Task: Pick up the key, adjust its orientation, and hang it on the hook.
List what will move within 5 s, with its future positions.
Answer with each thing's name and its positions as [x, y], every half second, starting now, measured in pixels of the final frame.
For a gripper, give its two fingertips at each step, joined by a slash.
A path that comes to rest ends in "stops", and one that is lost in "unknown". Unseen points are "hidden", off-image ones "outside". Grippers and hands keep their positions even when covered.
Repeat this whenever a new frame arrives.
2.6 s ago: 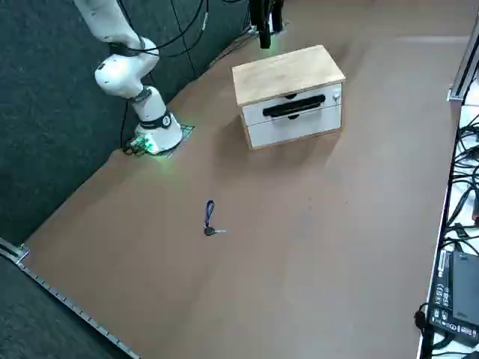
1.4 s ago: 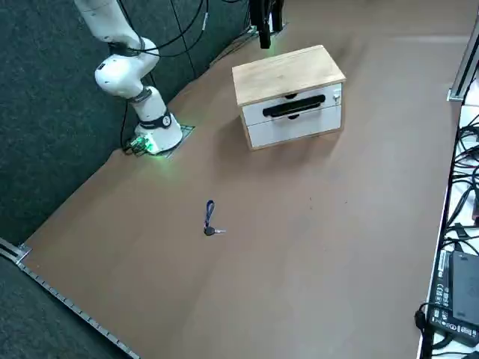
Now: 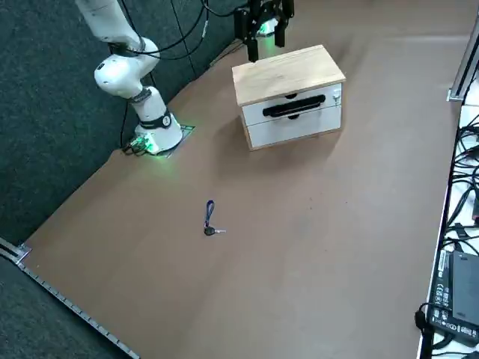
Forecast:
black two-finger gripper: [254, 61]/[280, 46] [235, 79]/[263, 69] [215, 96]/[246, 93] [196, 114]/[229, 117] [193, 140]/[224, 142] [190, 166]/[218, 168] [187, 192]/[213, 194] [192, 199]/[217, 201] [197, 205]/[220, 206] [201, 206]/[217, 207] [205, 208]/[214, 208]

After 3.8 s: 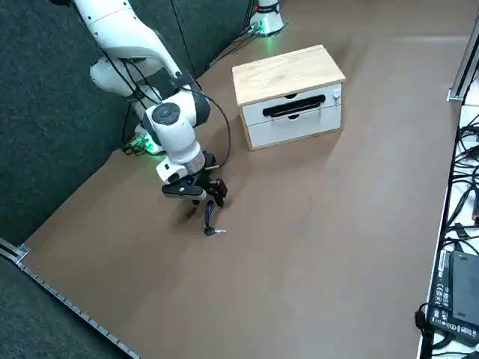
key with blue lanyard: [211, 219] [211, 219] [211, 219] [211, 219] [212, 220] [218, 213] [226, 201] [239, 179] [258, 165] [281, 156] [304, 147]
black two-finger gripper: [196, 204]/[221, 206] [200, 206]/[218, 207] [203, 208]/[215, 208] [207, 208]/[214, 208] [210, 208]/[216, 208] [216, 201]/[221, 201] [222, 189]/[228, 188] [231, 167]/[237, 165] [247, 156]/[252, 154] [267, 151]/[270, 149] [286, 147]/[288, 143]

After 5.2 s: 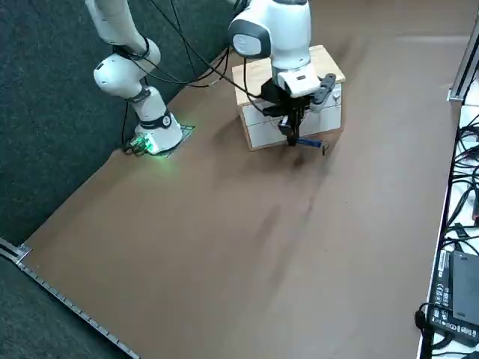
key with blue lanyard: [311, 144] [321, 135] [331, 126] [335, 122] [335, 118] [336, 114] [336, 113] [336, 111] [335, 111] [334, 111] [332, 114]
black two-finger gripper: [293, 145]/[293, 141] [305, 141]/[303, 137] [317, 136]/[314, 133] [322, 132]/[319, 129] [324, 129]/[320, 126] [326, 125]/[322, 123] [326, 123]/[322, 121] [326, 121]/[323, 119] [325, 122]/[322, 119] [324, 122]/[320, 120] [323, 124]/[318, 122]

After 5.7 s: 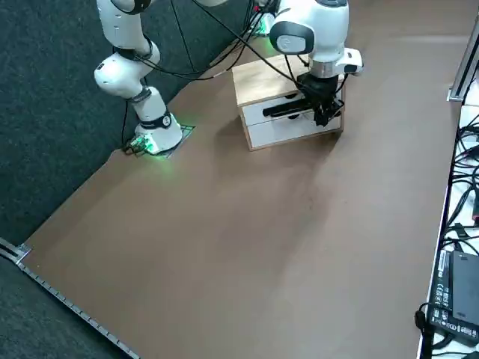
black two-finger gripper: [323, 126]/[318, 123] [332, 127]/[316, 118] [337, 129]/[315, 116] [333, 131]/[313, 114] [316, 110]/[303, 95] [299, 90]/[293, 76] [290, 78]/[290, 62] [282, 67]/[290, 49] [274, 56]/[289, 37] stops

